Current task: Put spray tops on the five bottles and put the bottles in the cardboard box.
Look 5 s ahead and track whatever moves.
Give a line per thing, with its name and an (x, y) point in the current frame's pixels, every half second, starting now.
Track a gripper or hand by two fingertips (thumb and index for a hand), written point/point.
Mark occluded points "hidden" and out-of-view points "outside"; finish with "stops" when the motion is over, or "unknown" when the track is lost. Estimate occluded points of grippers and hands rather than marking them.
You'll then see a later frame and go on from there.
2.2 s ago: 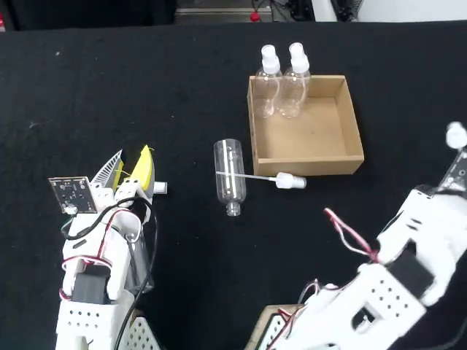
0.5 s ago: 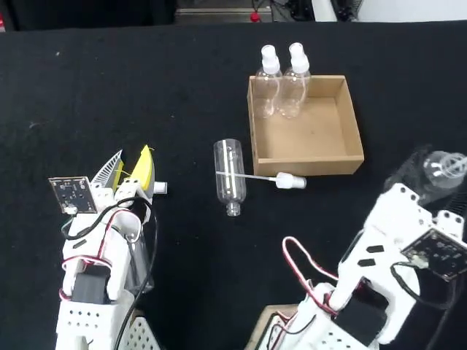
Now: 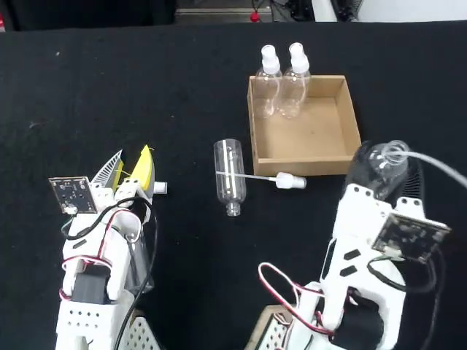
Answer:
clear plastic bottle: (384, 167) (347, 182) (317, 183) (309, 185) (297, 188) (273, 194) (263, 193) (257, 189) stops
white spray top with tube: (436, 163) (435, 172) (277, 108) (269, 101) (243, 110) (183, 149) (177, 136) (175, 136) (174, 134) (171, 130) (169, 133)
left gripper: (122, 149)/(147, 145) (122, 149)/(147, 145) (122, 149)/(147, 145) (123, 152)/(147, 147) (123, 155)/(147, 151) (119, 156)/(144, 150) (122, 149)/(148, 143) (137, 141)/(164, 140) (132, 129)/(160, 133) (132, 122)/(161, 128) (130, 123)/(168, 128)
right gripper: (367, 141)/(417, 154) (325, 164)/(372, 162) (295, 168)/(330, 157) (284, 172)/(320, 156) (268, 177)/(305, 156) (243, 182)/(276, 159) (232, 180)/(263, 159) (227, 177)/(257, 156) stops

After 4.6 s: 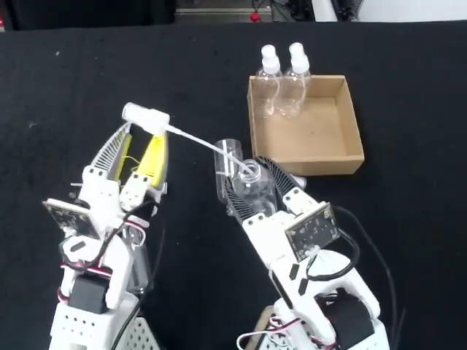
clear plastic bottle: (256, 190) (256, 190) (256, 190) (256, 190) (256, 191) (256, 191) (256, 191) (255, 192) (301, 177) (358, 159) (354, 123)
white spray top with tube: (170, 129) (169, 134) (189, 148) (224, 144) (245, 160) (248, 165) (248, 166) (247, 166) (303, 151) (372, 133) (368, 99)
left gripper: (132, 121)/(162, 127) (129, 123)/(169, 128) (175, 114)/(208, 125) (207, 114)/(232, 137) (207, 115)/(233, 136) (205, 115)/(234, 136) (204, 116)/(235, 137) (204, 116)/(235, 138) (183, 139)/(211, 153) (157, 168)/(180, 171) (151, 175)/(173, 177)
right gripper: (226, 178)/(256, 157) (226, 178)/(256, 157) (226, 179)/(256, 158) (225, 179)/(255, 158) (225, 179)/(255, 158) (225, 179)/(255, 158) (225, 179)/(255, 158) (225, 179)/(255, 158) (277, 159)/(312, 151) (340, 133)/(383, 142) (338, 101)/(377, 110)

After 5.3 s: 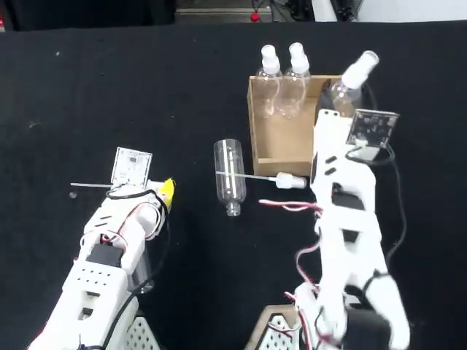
clear plastic bottle: (342, 99) (337, 95) (332, 95) (331, 94) (329, 96) (328, 97) (327, 97) (325, 96) (325, 97) (329, 98) (331, 98)
white spray top with tube: (355, 77) (348, 74) (342, 75) (339, 74) (338, 76) (337, 77) (336, 77) (334, 76) (334, 77) (339, 79) (344, 79)
right gripper: (327, 80)/(362, 87) (323, 75)/(356, 82) (319, 75)/(351, 82) (317, 75)/(348, 81) (316, 78)/(347, 83) (315, 79)/(347, 85) (313, 78)/(345, 84) (311, 78)/(342, 84) (311, 78)/(343, 84) (314, 80)/(350, 87) (316, 80)/(359, 90)
human hand: outside outside (391, 343)/(395, 327) (382, 335)/(387, 321) (378, 335)/(382, 322) (376, 337)/(379, 324) (366, 341)/(369, 327) (360, 344)/(363, 331) (370, 346)/(372, 333) (376, 349)/(378, 336) (374, 349)/(376, 338)

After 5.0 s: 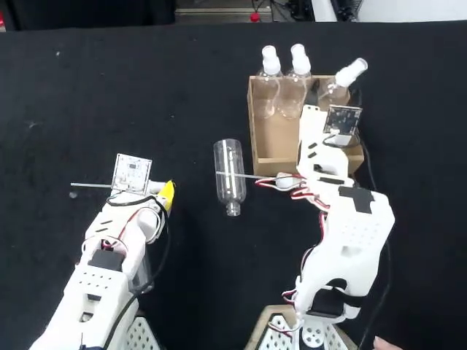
right gripper: (316, 80)/(359, 90) (316, 85)/(356, 92) (317, 89)/(355, 95) (319, 94)/(357, 100) (322, 106)/(352, 111) (325, 120)/(345, 123) (327, 131)/(340, 132) (327, 128)/(339, 130) (327, 125)/(338, 127) (326, 123)/(338, 125) (326, 120)/(337, 122)

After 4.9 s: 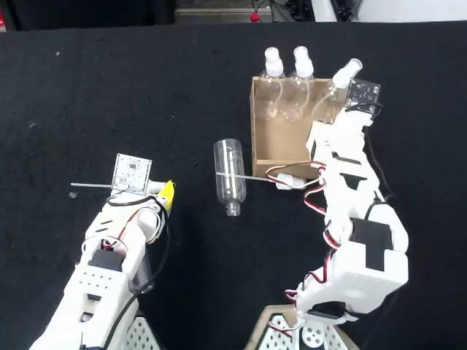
white spray top with tube: (341, 80) (341, 78) (341, 76) (341, 73) stops
left gripper: (150, 179)/(171, 180) (150, 179)/(171, 180) (150, 179)/(171, 180) (150, 179)/(171, 180) (150, 179)/(171, 180) (150, 179)/(171, 180) (150, 179)/(170, 180) (136, 178)/(143, 177) (94, 176)/(100, 175) (31, 174)/(36, 171) (20, 174)/(24, 171)
right gripper: (326, 121)/(337, 122) (325, 117)/(336, 119) (323, 115)/(334, 116) (321, 112)/(332, 114) (321, 111)/(331, 112) (322, 114)/(331, 116) (331, 124)/(339, 125) (308, 162)/(317, 162) (240, 174)/(249, 171) (154, 205)/(166, 196) (123, 218)/(146, 209)

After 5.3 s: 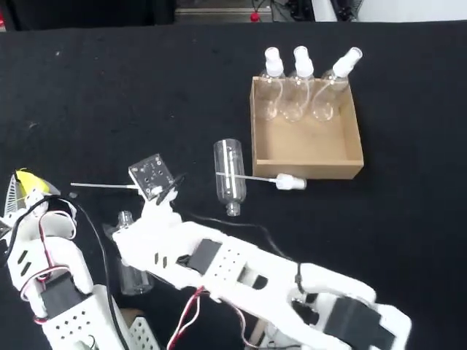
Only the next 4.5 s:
clear plastic bottle: (133, 255) (132, 256) (161, 254) (175, 257) (175, 259) (176, 257) (192, 243) (261, 237) (362, 246) (418, 247)
left gripper: (13, 174)/(18, 171) (13, 174)/(18, 171) (15, 176)/(19, 172) (15, 176)/(20, 173) (15, 176)/(20, 173) (16, 177)/(20, 173) (18, 179)/(22, 175) (33, 173)/(37, 170) (50, 166)/(54, 163) (63, 163)/(68, 160)
right gripper: (104, 225)/(134, 216) (111, 235)/(137, 226) (139, 241)/(161, 229) (152, 244)/(175, 229) (156, 260)/(182, 242) (161, 265)/(187, 247) (175, 246)/(201, 229) (239, 228)/(267, 215) (338, 215)/(369, 215) (392, 212)/(423, 222)

